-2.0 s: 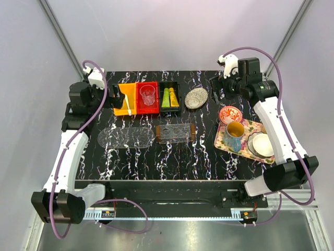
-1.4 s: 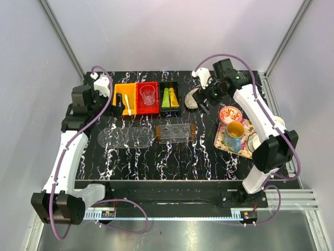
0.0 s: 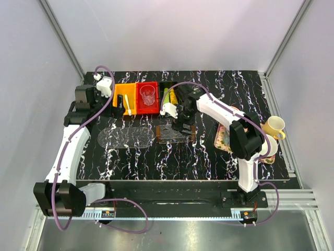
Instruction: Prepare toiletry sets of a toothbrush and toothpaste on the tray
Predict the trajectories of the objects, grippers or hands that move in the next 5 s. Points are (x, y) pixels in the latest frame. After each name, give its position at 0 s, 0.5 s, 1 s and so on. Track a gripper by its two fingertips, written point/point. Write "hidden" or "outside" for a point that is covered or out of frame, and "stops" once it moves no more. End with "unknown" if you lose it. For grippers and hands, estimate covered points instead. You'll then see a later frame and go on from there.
clear holder rack with brown wooden ends: (175, 133) (175, 132) (172, 128) (172, 126) stops
robot's left gripper: (107, 105)/(124, 109) (108, 105)/(125, 110) (108, 105)/(125, 110) (108, 105)/(125, 110) (108, 105)/(125, 110) (108, 105)/(124, 110) (108, 106)/(125, 111) (109, 105)/(125, 110) (108, 106)/(125, 111) (94, 118)/(111, 119) (92, 120)/(109, 121)
robot's right gripper: (185, 136)/(186, 121) (185, 137)/(186, 123) (184, 132)/(184, 117) (184, 130)/(184, 115) (182, 128)/(181, 113) (182, 127)/(180, 112) (181, 129)/(180, 115) (180, 130)/(180, 118) (180, 130)/(181, 118) (175, 128)/(177, 115) (177, 133)/(179, 121)

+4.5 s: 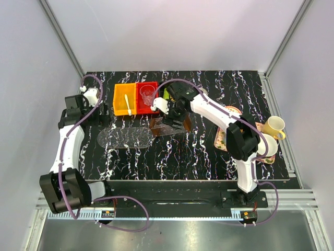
clear holder rack with brown wooden ends: (170, 125) (170, 128) (169, 130) (167, 129) (167, 130) (166, 131) (165, 130) (163, 129) (155, 133) (148, 133) (142, 135)
robot's left gripper: (94, 119)/(111, 120) (91, 120)/(108, 121) (92, 128)/(108, 129) (91, 134)/(107, 134) (93, 137)/(109, 137) (94, 136)/(110, 136) (95, 136)/(110, 135) (96, 135)/(111, 135) (100, 133)/(114, 133) (101, 133)/(115, 133) (104, 132)/(118, 132)
robot's right gripper: (175, 128)/(177, 115) (177, 133)/(179, 121) (175, 135)/(178, 123) (173, 134)/(176, 122) (174, 136)/(176, 123) (172, 137)/(175, 124) (171, 135)/(174, 123) (168, 132)/(171, 120) (161, 137)/(162, 125) (153, 137)/(155, 125) (149, 140)/(151, 127)

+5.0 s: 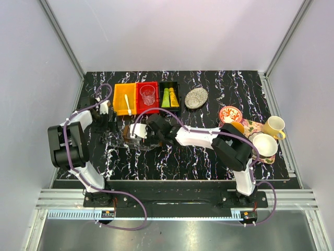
clear holder rack with brown wooden ends: (142, 135) (141, 136) (140, 136) (138, 135) (139, 132) (138, 130) (138, 130) (137, 130) (137, 130) (138, 131) (140, 134)
clear textured oval tray: (132, 139) (133, 139) (134, 140) (134, 139) (136, 133) (136, 132) stops
robot's left gripper: (104, 132)/(119, 132) (104, 131)/(119, 130) (108, 131)/(122, 130) (108, 131)/(122, 130) (107, 131)/(121, 130) (107, 130)/(121, 128) (104, 127)/(118, 125) (104, 127)/(118, 125) (103, 125)/(116, 123) (101, 121)/(115, 119) (101, 120)/(115, 117)
robot's right gripper: (149, 140)/(150, 128) (149, 138)/(150, 126) (148, 131)/(148, 131) (147, 130)/(147, 130) (146, 128)/(146, 128) (146, 127)/(146, 127) (144, 126)/(144, 126) (144, 128)/(144, 126) (145, 130)/(145, 125) (143, 132)/(144, 125) (144, 136)/(145, 130)

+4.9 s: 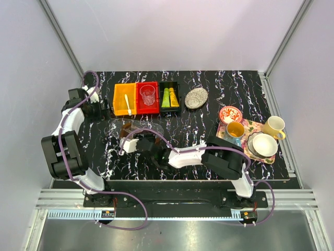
robot's left gripper: (101, 120)/(115, 117) (101, 119)/(115, 117) (101, 120)/(115, 117) (101, 120)/(115, 117) (101, 120)/(115, 118) (101, 120)/(115, 118) (100, 120)/(114, 118) (97, 120)/(112, 117) (90, 122)/(106, 119) (90, 120)/(106, 119) (93, 122)/(108, 123)
robot's right gripper: (144, 136)/(145, 129) (143, 132)/(143, 131) (142, 129)/(142, 128) (144, 127)/(145, 123) (144, 129)/(145, 124) (142, 133)/(143, 127) (137, 135)/(139, 129) (140, 134)/(143, 127) (155, 118)/(160, 112) (159, 119)/(164, 113) (160, 119)/(165, 113)

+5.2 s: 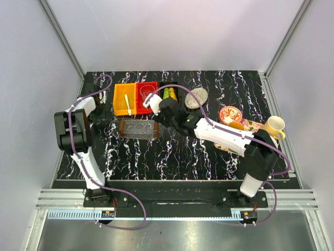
clear holder rack with brown wooden ends: (139, 129) (140, 129) (145, 131) (147, 131) (147, 131) (148, 131) (148, 131) (148, 131) (146, 131) (142, 132) (142, 131)
clear textured oval tray: (136, 129) (137, 129) (142, 131) (144, 132) stops
robot's left gripper: (93, 122)/(109, 123) (95, 123)/(111, 124) (97, 127)/(113, 128) (100, 127)/(115, 129) (101, 123)/(116, 124) (103, 115)/(119, 117) (114, 127)/(128, 130) (113, 125)/(128, 128) (115, 124)/(130, 128) (118, 128)/(130, 130) (120, 130)/(130, 132)
robot's right gripper: (160, 119)/(165, 113) (160, 119)/(165, 113) (162, 118)/(167, 112) (167, 117)/(172, 112) (167, 121)/(172, 115) (174, 122)/(179, 117) (174, 130)/(178, 125) (169, 128)/(174, 123) (167, 128)/(172, 124) (163, 126)/(167, 121) (163, 125)/(167, 121)

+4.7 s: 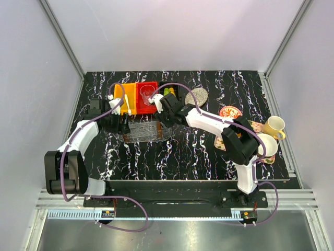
robot's left gripper: (119, 129)/(130, 131) (120, 129)/(130, 130) (120, 127)/(129, 129) (120, 125)/(128, 126) (121, 125)/(127, 126) (122, 124)/(126, 125) (120, 124)/(125, 124) (119, 124)/(123, 124) stops

